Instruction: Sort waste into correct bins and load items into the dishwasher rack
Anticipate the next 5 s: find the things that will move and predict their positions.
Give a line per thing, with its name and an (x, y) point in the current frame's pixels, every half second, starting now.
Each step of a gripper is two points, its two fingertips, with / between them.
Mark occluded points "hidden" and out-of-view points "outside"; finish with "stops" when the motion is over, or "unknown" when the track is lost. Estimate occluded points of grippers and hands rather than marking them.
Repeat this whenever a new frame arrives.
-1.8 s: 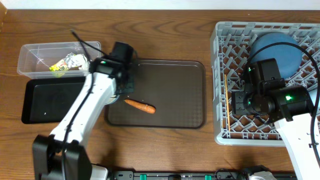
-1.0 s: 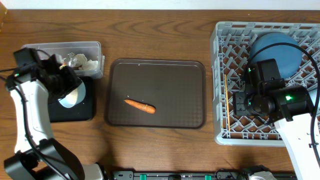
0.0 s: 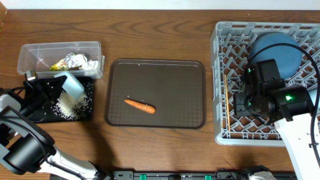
small light blue bowl: (70, 84) (69, 84) (69, 85) (68, 86) (75, 83) (121, 72) (161, 89) (163, 95) stops
robot's left gripper: (66, 77)/(66, 77) (64, 77)/(64, 77) (61, 78)/(61, 78) (60, 79)/(60, 78) (68, 76)/(68, 75) (128, 65)/(128, 65) (177, 90)/(177, 90) (172, 95)/(179, 96) (139, 87)/(153, 87) (96, 95)/(112, 89) (96, 96)/(112, 89)
robot's right gripper: (234, 106)/(248, 106) (234, 106)/(248, 106) (234, 106)/(248, 106) (234, 106)/(249, 106) (235, 106)/(249, 106) (234, 106)/(249, 106) (234, 106)/(249, 106) (233, 106)/(248, 106) (221, 88)/(244, 88) (178, 73)/(193, 70) (172, 90)/(178, 89)

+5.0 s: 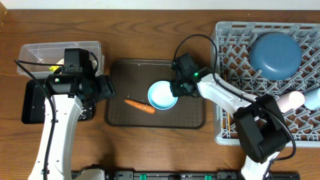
small light blue bowl: (163, 95) (166, 93) (220, 71) (273, 50) (266, 63) (255, 69) (250, 70) (251, 75) (252, 81) (249, 83) hidden
robot's right gripper: (172, 90)/(178, 89) (179, 89)/(179, 89) (218, 62)/(218, 62) (281, 64)/(281, 64) (271, 67)/(271, 67) (259, 66)/(259, 66) (254, 67)/(254, 67) (256, 71)/(256, 71) (254, 77)/(255, 77) (251, 77)/(251, 77) (226, 95)/(243, 89)

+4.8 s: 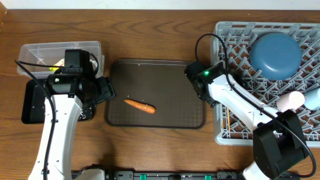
orange carrot: (141, 106) (141, 106) (141, 106) (141, 106) (141, 106) (141, 106) (142, 105) (125, 98) (88, 102) (59, 107) (60, 113)
robot's left gripper: (96, 98)/(113, 91) (96, 98)/(113, 91) (96, 99)/(113, 92) (103, 104)/(118, 96) (133, 110)/(145, 98) (142, 111)/(151, 99) (144, 109)/(148, 104) (125, 98)/(129, 94) (73, 98)/(76, 93) (60, 112)/(61, 107) (60, 118)/(63, 106)
robot's right gripper: (230, 92)/(246, 85) (224, 95)/(245, 88) (207, 84)/(234, 80) (183, 90)/(205, 83) (216, 83)/(242, 81) (229, 87)/(257, 86) stops

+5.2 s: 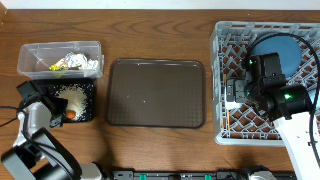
robot's left gripper: (59, 119)/(62, 105) (73, 97)/(84, 85) (99, 99)/(121, 96) (81, 99)/(106, 97) (75, 129)/(104, 126) stops
robot's right gripper: (229, 88)/(257, 87) (224, 87)/(253, 85) (216, 79)/(241, 77) (243, 90)/(272, 92) (247, 120)/(279, 122) (246, 125)/(277, 127) (243, 110)/(274, 108) (235, 101)/(265, 97) (228, 105)/(256, 100) stops

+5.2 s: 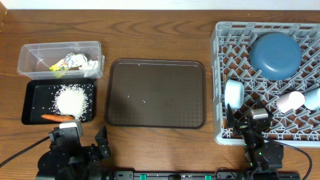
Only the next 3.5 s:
robot's left gripper: (75, 130)/(104, 127) (75, 130)/(104, 127) (73, 129)/(102, 124) (79, 109)/(105, 104) (86, 104)/(111, 101) stops

